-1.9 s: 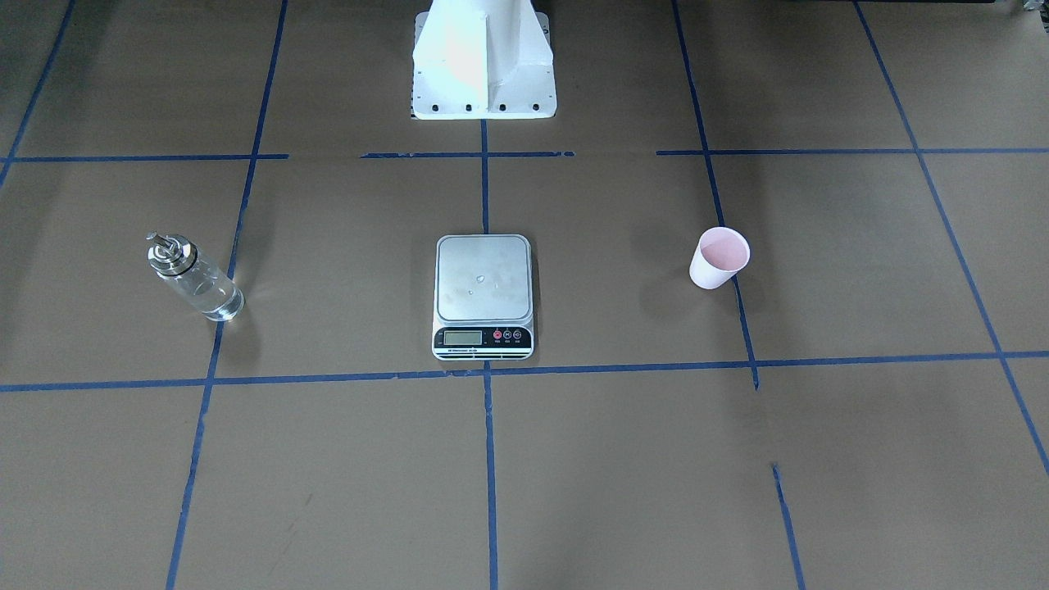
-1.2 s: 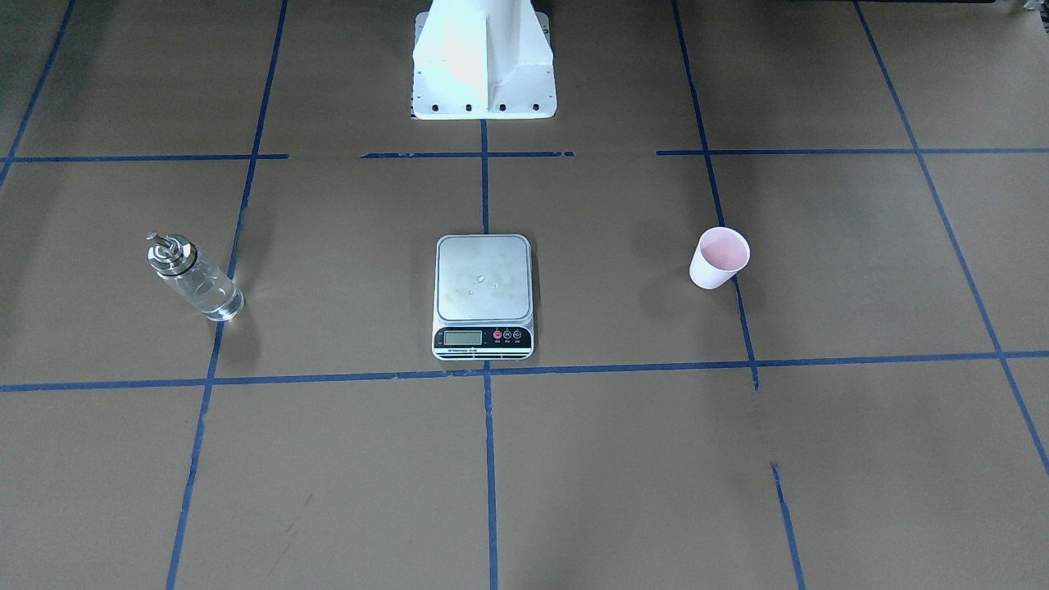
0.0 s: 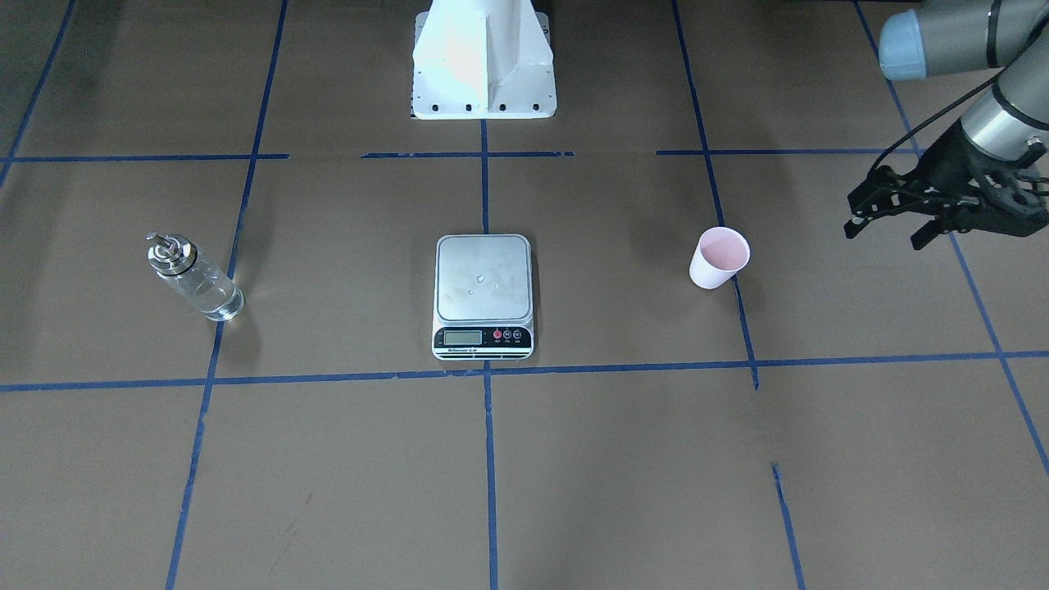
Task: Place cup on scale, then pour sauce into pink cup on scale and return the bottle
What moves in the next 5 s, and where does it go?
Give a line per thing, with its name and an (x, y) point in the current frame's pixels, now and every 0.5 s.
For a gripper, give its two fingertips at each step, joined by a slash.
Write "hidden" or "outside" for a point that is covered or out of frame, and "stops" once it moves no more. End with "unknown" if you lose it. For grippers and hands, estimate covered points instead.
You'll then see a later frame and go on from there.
pink cup: (718, 259) (718, 259) (718, 259) (718, 259) (718, 259) (718, 259) (718, 259) (715, 243) (679, 239) (613, 248) (548, 257)
robot's left gripper: (898, 243)/(837, 233) (810, 238)/(755, 237) (790, 246)/(736, 246) (780, 252)/(727, 253) (779, 254)/(726, 256) (768, 252)/(720, 253) (751, 255)/(730, 255) (738, 245)/(737, 245) (722, 222)/(721, 222) (643, 239)/(641, 239) (547, 246)/(545, 247)

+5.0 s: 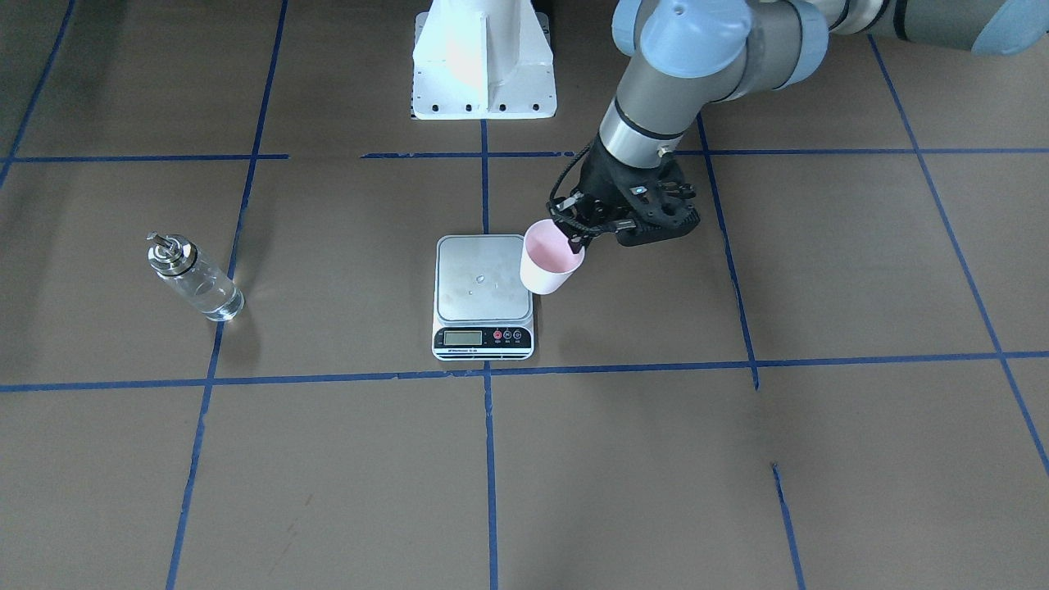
pink cup: (549, 257) (504, 254) (488, 253) stops
robot's left gripper: (548, 246)/(547, 247) (513, 242)/(512, 242) (511, 242)/(509, 242) (514, 244)/(511, 245) (532, 234)/(490, 246) (563, 200)/(505, 206) (622, 171)/(561, 167) (643, 173)/(582, 169) (720, 179)/(655, 169) (779, 178)/(711, 167) (782, 179)/(714, 167)
robot's right gripper: outside outside outside outside outside outside outside (39, 187)/outside (143, 192)/(70, 196) (205, 192)/(140, 196) (234, 193)/(166, 194)

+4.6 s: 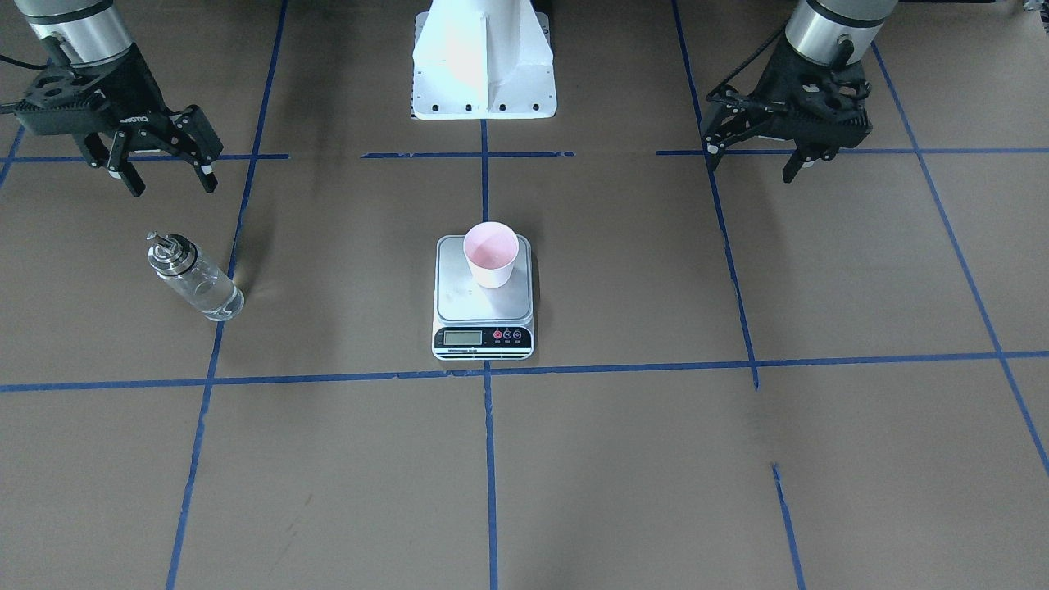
robot's left gripper: (781, 179)/(712, 167) (782, 179)/(714, 167) (781, 179)/(713, 168) (780, 182)/(712, 171) (778, 188)/(710, 179) (778, 193)/(710, 185) stops
robot's right gripper: (210, 190)/(145, 194) (235, 194)/(167, 194) (232, 214)/(165, 214) (225, 234)/(160, 236) (223, 237)/(158, 240) (215, 242)/(149, 243) (209, 242)/(142, 242) (248, 250)/(184, 251) (246, 251)/(182, 253) (240, 255)/(176, 256) (232, 261)/(167, 261)

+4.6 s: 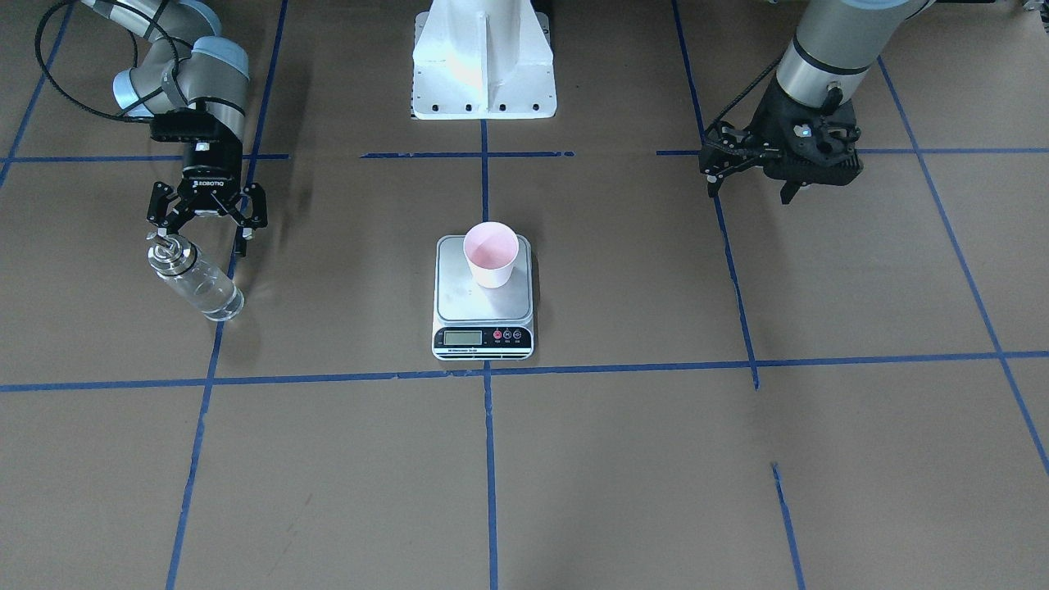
robot's right gripper: (239, 256)/(175, 256) (231, 262)/(166, 262) (223, 269)/(157, 267) (226, 274)/(161, 272) (226, 280)/(160, 278) (231, 282)/(166, 281) (228, 287)/(163, 285) (224, 291)/(159, 289) (229, 291)/(164, 289) (225, 294)/(169, 293) (222, 296)/(176, 295)

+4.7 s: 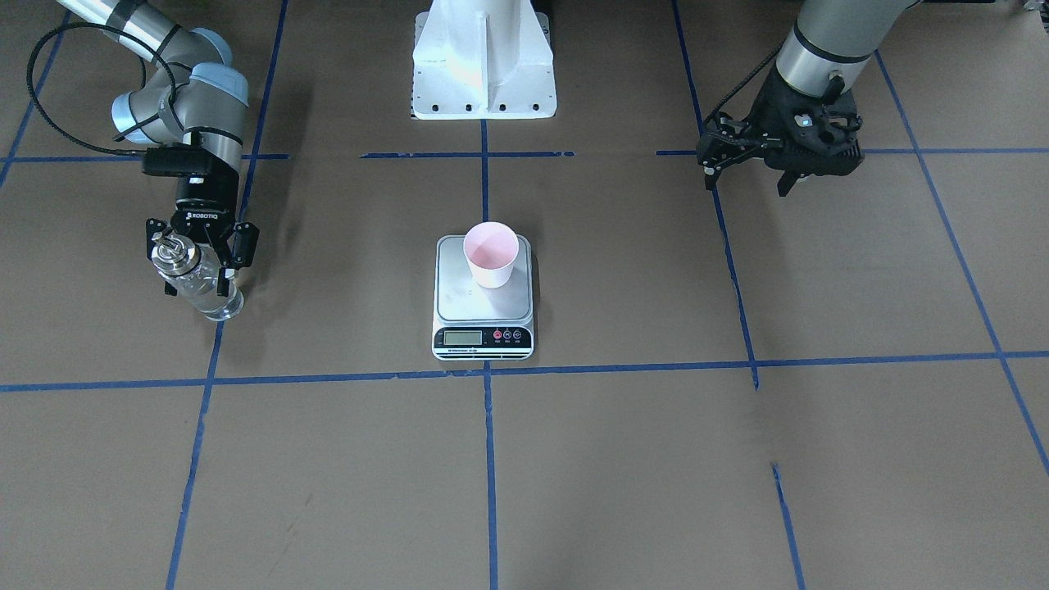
clear glass bottle with metal spout: (200, 279) (209, 261) (218, 244) (229, 229) (249, 222) (277, 224) (305, 227) (332, 230) (342, 234) stops
robot's left gripper: (776, 192)/(710, 185) (777, 192)/(710, 185) (777, 193)/(710, 186) (777, 192)/(710, 185) (780, 183)/(713, 175) (815, 186)/(743, 176) (900, 197)/(822, 185) (920, 200)/(841, 188) (928, 203)/(849, 193) (931, 208)/(852, 199) (932, 212)/(853, 202)
robot's right gripper: (223, 295)/(171, 294) (224, 293)/(179, 293) (239, 269)/(189, 270) (268, 245)/(212, 246) (276, 246)/(219, 243) (276, 258)/(222, 249) (324, 257)/(275, 243) (355, 252)/(311, 235) (372, 258)/(332, 238) (362, 262)/(328, 238) (359, 266)/(331, 240)

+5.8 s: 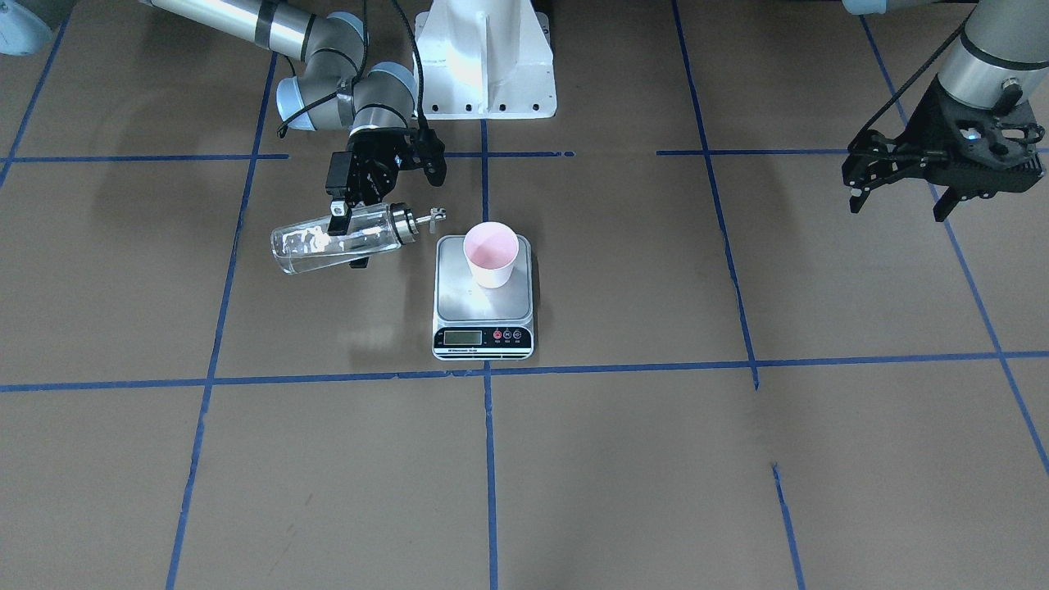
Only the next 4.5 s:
clear glass bottle with metal spout: (346, 238) (350, 230) (354, 226) (358, 222) (361, 218) (367, 219) (373, 219) (368, 226) (355, 236) (343, 246)
robot's left gripper: (933, 217)/(855, 208) (938, 226)/(861, 218) (950, 234)/(872, 226) (961, 237)/(882, 229) (962, 237)/(883, 229) (966, 237)/(887, 229) (970, 237)/(890, 230) (973, 236)/(893, 229) (980, 236)/(898, 230) (983, 236)/(901, 229)
robot's right gripper: (357, 264)/(338, 235) (358, 259)/(344, 228) (361, 252)/(351, 219) (365, 248)/(358, 213) (365, 247)/(359, 212) (371, 245)/(362, 210) (380, 246)/(364, 212) (397, 251)/(370, 223) (407, 252)/(369, 233) (387, 269)/(339, 259)

